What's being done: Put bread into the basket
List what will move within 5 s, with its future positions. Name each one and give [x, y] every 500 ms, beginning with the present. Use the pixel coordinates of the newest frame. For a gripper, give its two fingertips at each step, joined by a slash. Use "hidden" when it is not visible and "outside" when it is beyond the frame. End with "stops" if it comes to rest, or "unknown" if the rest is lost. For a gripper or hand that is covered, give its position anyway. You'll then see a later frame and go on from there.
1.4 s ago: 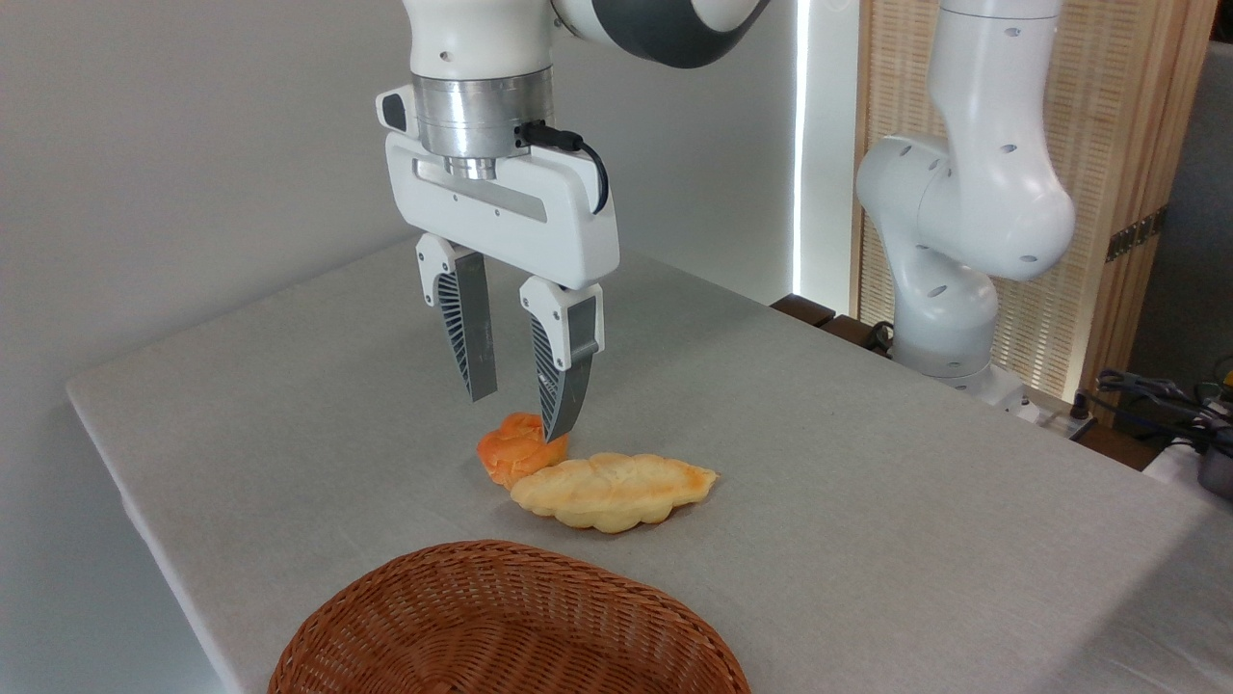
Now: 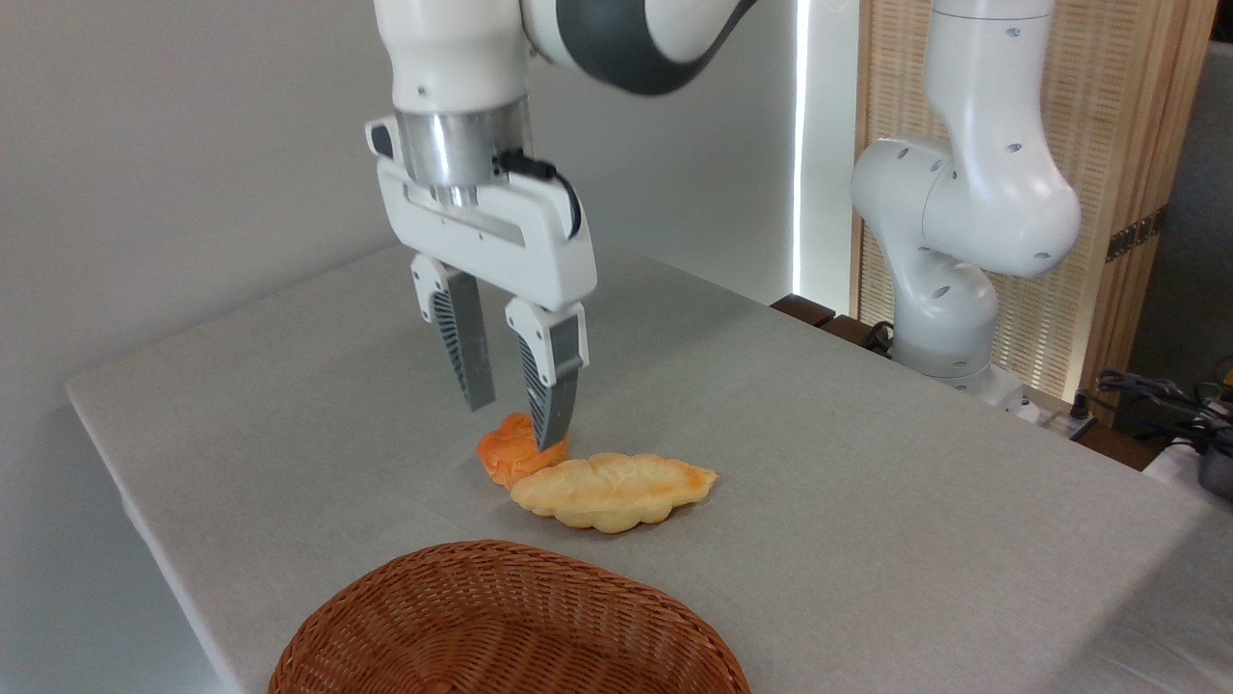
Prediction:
orange muffin-shaped bread: [522, 449] [518, 444] [514, 439] [511, 434] [512, 435] [514, 436] [477, 433] [468, 481] [439, 511] [528, 688] [474, 671]
white two-finger robot gripper: [476, 409]/[543, 449] [482, 415]/[543, 455] [489, 422]/[542, 461] [495, 428]/[541, 467] [496, 430]/[534, 461] [497, 431]/[526, 456] [460, 423]/[490, 447] [455, 463]/[497, 495] [420, 486]/[468, 524] [399, 484]/[485, 538] [410, 420]/[489, 472]

